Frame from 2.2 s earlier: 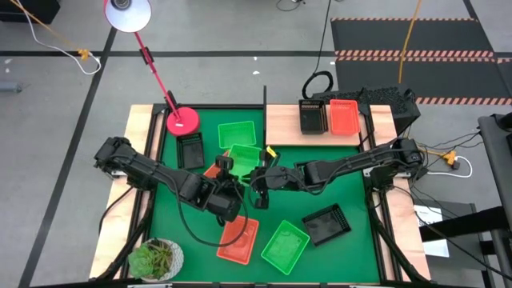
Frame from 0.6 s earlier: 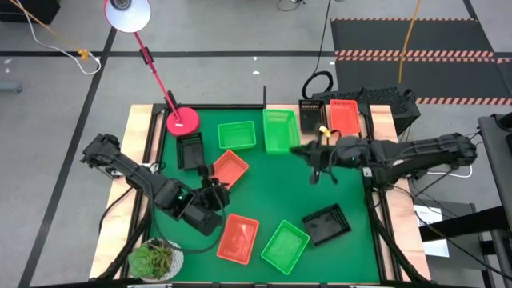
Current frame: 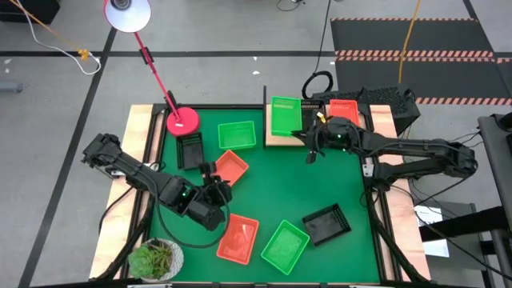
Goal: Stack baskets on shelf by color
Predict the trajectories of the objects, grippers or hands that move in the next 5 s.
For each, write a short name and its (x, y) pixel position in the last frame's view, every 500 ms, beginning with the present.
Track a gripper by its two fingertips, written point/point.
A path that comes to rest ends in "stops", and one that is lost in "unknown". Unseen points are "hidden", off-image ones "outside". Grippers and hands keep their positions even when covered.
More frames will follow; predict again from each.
robot's left gripper: (230, 181)/(231, 189) (233, 184)/(234, 191) (233, 184)/(234, 191) (233, 184)/(234, 191) (233, 184)/(234, 191) (234, 184)/(235, 192) (234, 185)/(235, 193) (235, 181)/(235, 188) (236, 172)/(236, 179) (216, 185)/(214, 191) (209, 178)/(206, 184)
robot's right gripper: (291, 132)/(291, 132) (288, 128)/(288, 128) (287, 129)/(287, 129) (288, 130)/(288, 129) (288, 130)/(288, 129) (288, 131)/(288, 129) (289, 131)/(289, 129) (299, 129)/(301, 123) (304, 143)/(305, 137) (306, 159)/(306, 153) (304, 160)/(304, 154)

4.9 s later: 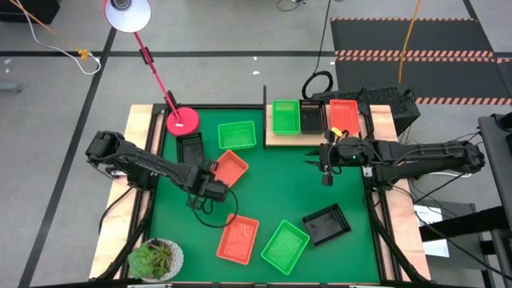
red plastic basket: (226, 170) (226, 168) (231, 165) (242, 161) (247, 158) (248, 160) (250, 162) (252, 159) (254, 157) (270, 145) (294, 128)
robot's left gripper: (209, 180)/(207, 186) (212, 179)/(209, 184) (217, 180)/(217, 180) (229, 173)/(229, 174) (233, 172)/(233, 172) (237, 173)/(236, 174) (238, 176)/(237, 177) (240, 178)/(240, 178) (239, 170)/(239, 179) (232, 168)/(233, 178) (229, 158)/(230, 167)
robot's right gripper: (304, 160)/(305, 155) (301, 158)/(301, 152) (281, 159)/(282, 152) (254, 175)/(256, 169) (249, 177)/(250, 171) (245, 179)/(247, 169) (244, 178)/(246, 171) (246, 176)/(246, 176) (253, 177)/(253, 176) (283, 170)/(283, 169) (310, 145)/(310, 144)

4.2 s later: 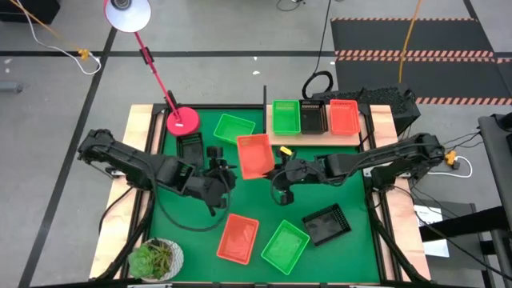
red plastic basket: (255, 156) (279, 138) (304, 121) (328, 103) (340, 105) (345, 108) (345, 110) (344, 112) stops
robot's left gripper: (237, 167)/(238, 176) (230, 167)/(231, 176) (228, 155)/(229, 164) (228, 156)/(229, 165) (233, 161)/(233, 170) (234, 161)/(234, 170) (234, 162)/(234, 171) stops
robot's right gripper: (263, 175)/(263, 174) (294, 162)/(294, 161) (315, 135)/(315, 134) (330, 120)/(330, 119) (341, 120)/(341, 120) (348, 120)/(348, 120) (347, 122)/(347, 122) (346, 124)/(346, 124) (345, 129)/(345, 125) (346, 127)/(347, 121) (331, 128)/(333, 122)

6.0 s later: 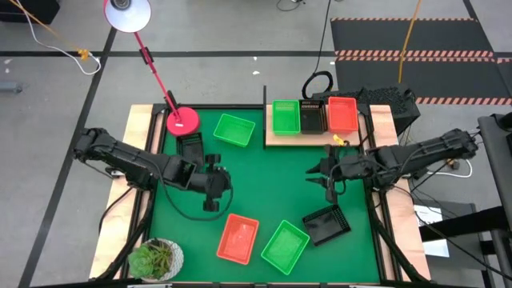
black plastic basket: (326, 224) (326, 224) (326, 224) (326, 224) (327, 221) (324, 214) (323, 210) (322, 208) (310, 195) (306, 165) (308, 141)
robot's left gripper: (229, 178)/(228, 187) (222, 193)/(222, 202) (230, 197)/(230, 206) (232, 196)/(232, 205) stops
robot's right gripper: (306, 179)/(306, 173) (304, 205)/(305, 199) (316, 245)/(317, 238) (312, 250)/(314, 237) (311, 247)/(314, 237) (318, 238)/(319, 236) (321, 236)/(323, 230) (323, 231)/(323, 231) (320, 215)/(320, 215) (317, 183)/(317, 183) (320, 159)/(320, 159)

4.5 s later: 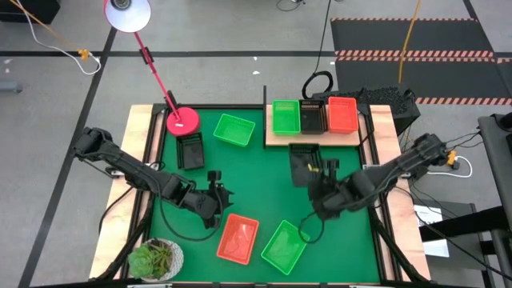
black plastic basket: (306, 165) (308, 141) (314, 117) stops
robot's left gripper: (234, 194)/(234, 204) (236, 196)/(235, 205) (236, 196)/(236, 205) (236, 196)/(236, 205) (236, 196)/(236, 205) (236, 196)/(236, 205) (236, 196)/(236, 205) (236, 196)/(236, 205) (238, 186)/(238, 195) (239, 153)/(242, 161) (243, 140)/(246, 149)
robot's right gripper: (317, 183)/(317, 183) (320, 159)/(320, 159) (323, 136)/(323, 135) (321, 122)/(321, 122) (320, 122)/(320, 122) (320, 128)/(320, 128) (321, 129)/(321, 128) (319, 131)/(320, 126) (308, 143)/(310, 136) (303, 168)/(304, 161) (302, 171)/(303, 164)

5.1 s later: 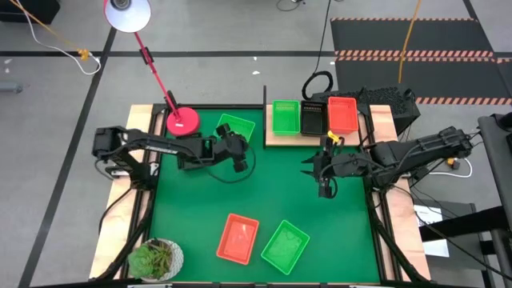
green plastic basket: (234, 130) (234, 131) (232, 135) (229, 145) (228, 144) (233, 147) (239, 150) (247, 150) (259, 143) (276, 120) (290, 115)
robot's left gripper: (242, 138)/(247, 148) (247, 141)/(251, 150) (242, 151)/(242, 152) (236, 159)/(237, 169) (239, 154)/(241, 161) (238, 157)/(238, 158) (238, 156)/(238, 156) (243, 163)/(243, 163) (254, 155)/(254, 155) (275, 131)/(275, 131) (289, 126)/(289, 126)
robot's right gripper: (302, 171)/(302, 164) (301, 171)/(301, 164) (301, 171)/(302, 164) (301, 171)/(302, 164) (301, 171)/(302, 164) (301, 171)/(302, 164) (302, 171)/(303, 164) (302, 171)/(303, 164) (308, 170)/(308, 163) (314, 168)/(315, 160) (322, 159)/(323, 152)

